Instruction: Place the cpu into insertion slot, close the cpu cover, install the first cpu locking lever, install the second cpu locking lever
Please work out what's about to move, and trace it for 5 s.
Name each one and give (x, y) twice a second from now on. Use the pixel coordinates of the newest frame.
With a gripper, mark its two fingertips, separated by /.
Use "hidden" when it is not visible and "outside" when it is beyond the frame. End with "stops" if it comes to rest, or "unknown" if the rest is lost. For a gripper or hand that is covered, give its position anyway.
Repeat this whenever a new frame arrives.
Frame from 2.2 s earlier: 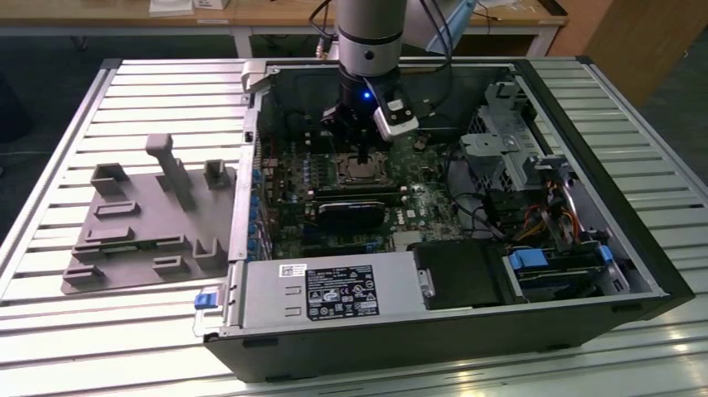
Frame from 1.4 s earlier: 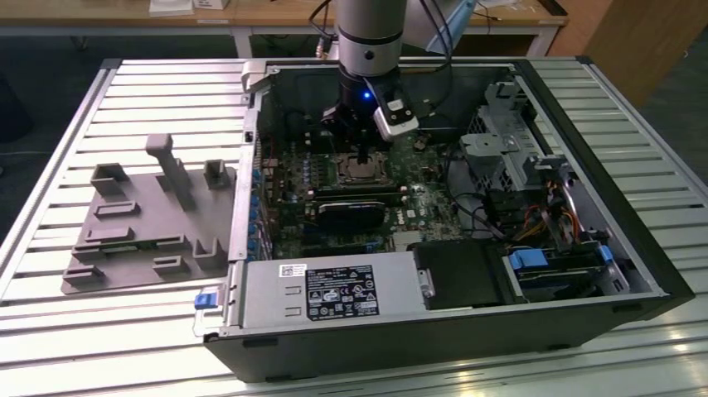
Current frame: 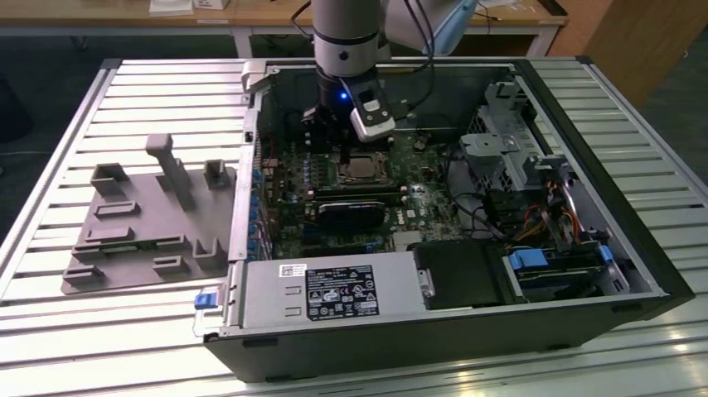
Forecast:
gripper: (346, 166)/(346, 166) (338, 166)/(338, 166) (331, 167)/(331, 167) (328, 167)/(328, 167) (328, 164)/(328, 164) (328, 159)/(328, 159) (328, 156)/(328, 156) (325, 155)/(325, 155) (321, 152)/(321, 152) (319, 147)/(319, 147) (318, 142)/(318, 142)

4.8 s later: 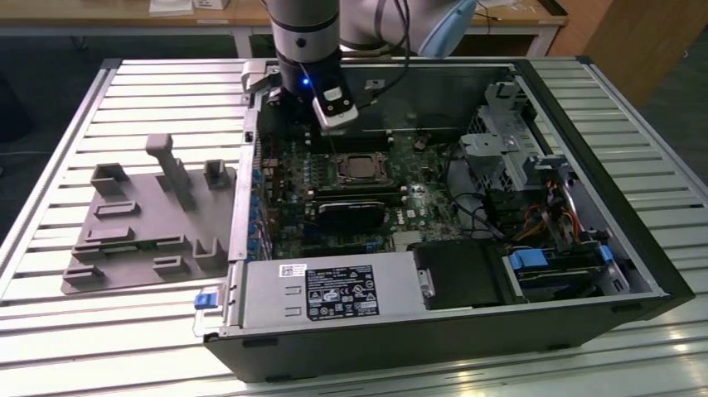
metal cpu locking lever: (331, 139) (331, 139) (331, 139) (331, 139) (332, 139) (334, 138) (337, 138) (349, 142) (355, 146) stops
gripper: (318, 144)/(318, 144) (318, 139)/(318, 139) (318, 137)/(318, 137) (319, 137)/(319, 137) (323, 136)/(323, 136) (328, 136)/(328, 136) (334, 136)/(334, 136) (339, 136)/(338, 136) stops

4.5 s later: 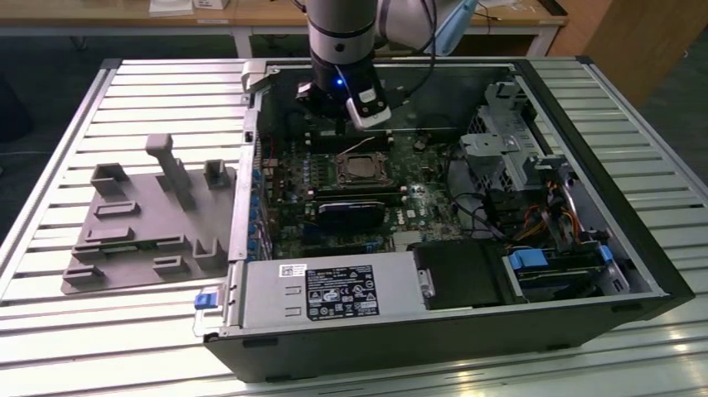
gripper: (342, 136)/(341, 136) (342, 138)/(342, 138) (344, 140)/(344, 140) (348, 141)/(348, 141) (354, 142)/(354, 142) (358, 143)/(358, 143) (362, 144)/(362, 144) (365, 144)/(365, 144) stops

